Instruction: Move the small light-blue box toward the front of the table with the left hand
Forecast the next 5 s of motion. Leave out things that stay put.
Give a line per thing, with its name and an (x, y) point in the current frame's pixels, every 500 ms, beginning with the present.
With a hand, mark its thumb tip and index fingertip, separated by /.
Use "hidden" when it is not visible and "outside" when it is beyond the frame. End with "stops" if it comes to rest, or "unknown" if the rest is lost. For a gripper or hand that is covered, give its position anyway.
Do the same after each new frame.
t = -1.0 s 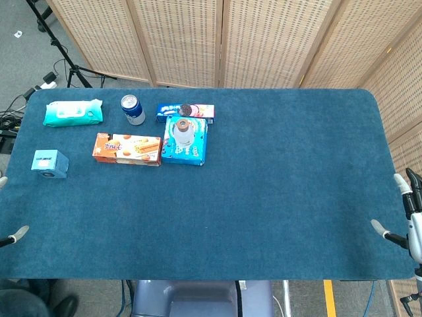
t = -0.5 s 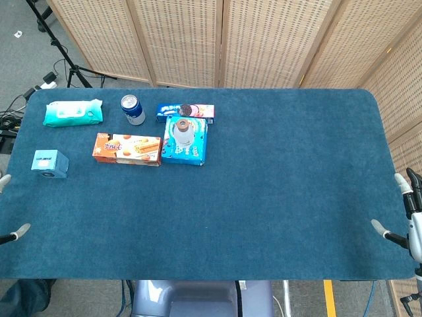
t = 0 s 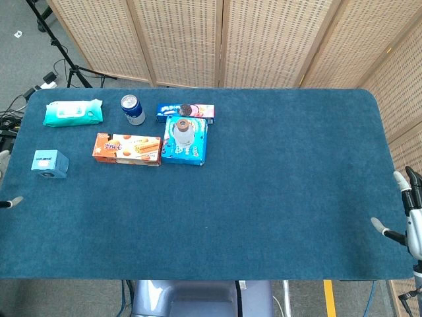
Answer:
small light-blue box: (50, 164) (50, 164) (51, 164) (54, 164) (72, 174) (102, 197) (115, 210) (115, 211) (115, 212) (114, 222) (111, 226)
left hand: (22, 197)/(9, 151) (38, 181)/(26, 139) (50, 176)/(42, 140) (57, 174)/(53, 148) (73, 186)/(72, 158) (102, 208)/(104, 181) (113, 223)/(117, 182) (110, 223)/(115, 179) (110, 223)/(116, 190) (108, 231)/(116, 204) (105, 231)/(114, 195)
right hand: (371, 219)/(394, 172) (367, 217)/(387, 171) (367, 215)/(385, 170) (367, 215)/(386, 170) (367, 215)/(388, 170) (371, 216)/(394, 170) (372, 216)/(398, 170) stops

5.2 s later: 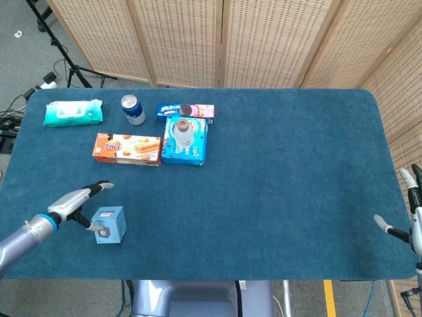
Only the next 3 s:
small light-blue box: (109, 225) (114, 210) (113, 209) (110, 210) (104, 222) (101, 229) (103, 223)
left hand: (104, 228)/(113, 186) (98, 227)/(107, 182) (102, 227)/(110, 189) (100, 223)/(107, 192) (93, 232)/(104, 202) (90, 233)/(104, 202) (93, 224)/(107, 186)

